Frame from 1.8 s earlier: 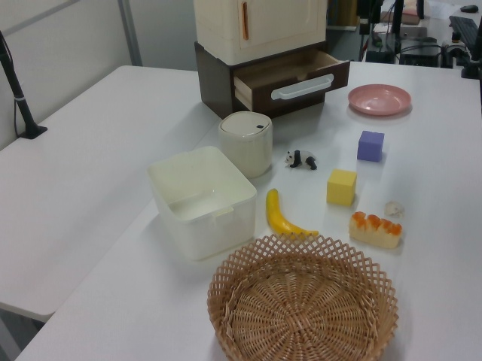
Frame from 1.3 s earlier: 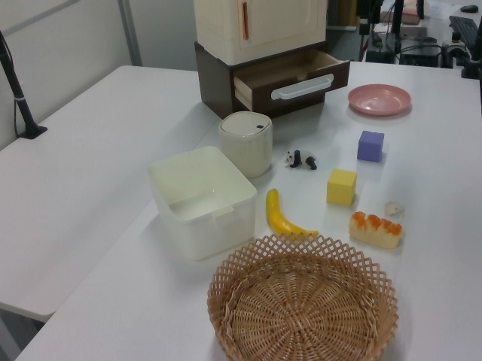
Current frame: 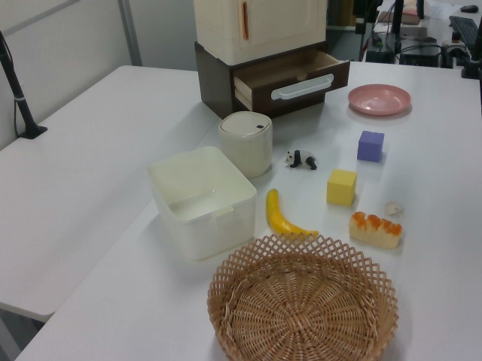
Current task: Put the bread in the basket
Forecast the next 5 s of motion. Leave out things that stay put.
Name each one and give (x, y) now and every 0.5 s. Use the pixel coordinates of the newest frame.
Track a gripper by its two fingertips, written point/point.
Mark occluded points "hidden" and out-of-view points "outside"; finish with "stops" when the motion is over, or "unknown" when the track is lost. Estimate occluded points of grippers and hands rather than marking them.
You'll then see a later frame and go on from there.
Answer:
bread loaf with orange top: (375, 230) (375, 230) (375, 230) (375, 230) (375, 230) (375, 230) (375, 230) (371, 212) (343, 183) (318, 219) (328, 280)
gripper: (371, 23)/(361, 34) (370, 23)/(360, 34) (361, 39)/(352, 51) (364, 53)/(358, 67) (378, 97)/(375, 114) (378, 181)/(374, 204) (385, 219)/(381, 244) (382, 229)/(380, 240) (347, 176)/(342, 184) (327, 225)/(319, 240) (322, 222)/(305, 249)

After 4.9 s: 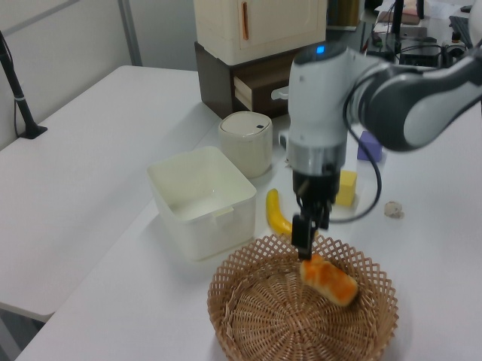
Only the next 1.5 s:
gripper: (323, 230)/(306, 258) (344, 124)/(332, 147) (359, 63)/(349, 79) (359, 55)/(348, 70)

